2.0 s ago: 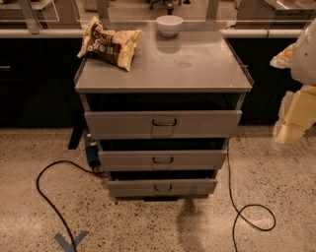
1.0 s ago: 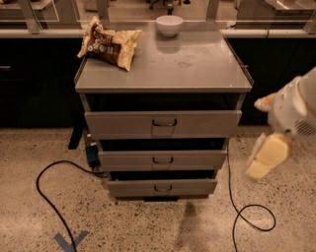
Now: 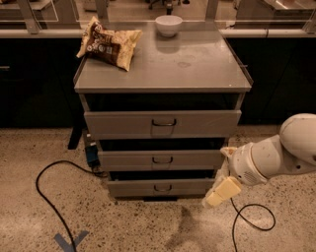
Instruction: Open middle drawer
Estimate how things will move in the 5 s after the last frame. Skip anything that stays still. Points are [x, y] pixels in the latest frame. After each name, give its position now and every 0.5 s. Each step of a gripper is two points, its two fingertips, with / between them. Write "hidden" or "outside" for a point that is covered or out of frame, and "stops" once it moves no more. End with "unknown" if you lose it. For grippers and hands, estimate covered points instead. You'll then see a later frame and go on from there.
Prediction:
robot gripper: [221, 150]/[206, 205] [219, 152]/[204, 207] [212, 158]/[197, 212] [207, 157]/[189, 206] [206, 157]/[185, 199] [206, 158]/[184, 197] [205, 157]/[183, 195] [198, 149]/[175, 185] [193, 145]/[171, 180] [189, 144]/[168, 177] [186, 145]/[166, 176]

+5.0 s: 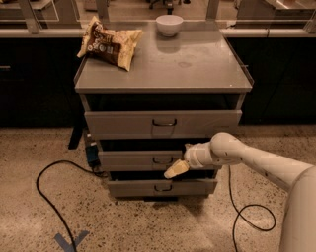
robot gripper: [186, 145]/[166, 176] [184, 143]/[164, 173] [184, 145]/[164, 173] [186, 149]/[166, 178] [186, 150]/[167, 178] [186, 150]/[167, 179] [187, 152]/[167, 180] [190, 161]/[170, 189] [188, 161]/[169, 190] [185, 156]/[166, 187] [182, 151]/[163, 183]

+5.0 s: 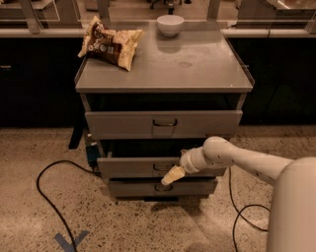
gray drawer with black handle: [162, 159] [162, 159] [162, 160] [162, 162] [162, 168] [162, 170] [163, 173] [163, 174] [163, 175] [163, 177] [163, 182]
robot gripper: [182, 151]/[163, 183] [184, 152]/[165, 183] [186, 153]/[166, 182] [187, 156]/[168, 183] [188, 164]/[170, 187] [189, 172]/[172, 196] [189, 175]/[173, 198] [191, 178]/[176, 204] [192, 182]/[178, 210] [193, 184]/[179, 214] [194, 191]/[183, 228]

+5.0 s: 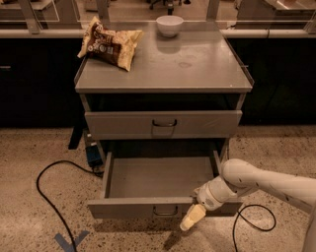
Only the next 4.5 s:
gray drawer with black handle: [163, 182] [163, 182] [164, 183] [164, 184] [164, 187] [164, 188] [164, 190] [164, 193] [164, 195] [164, 196]
robot gripper: [194, 191]/[183, 228] [193, 193]/[183, 229] [194, 194]/[183, 230] [194, 197]/[184, 231] [195, 200]/[187, 234] [194, 203]/[187, 237] [195, 207]/[190, 243] [196, 211]/[193, 247] [196, 214]/[194, 250] [195, 216]/[195, 250]

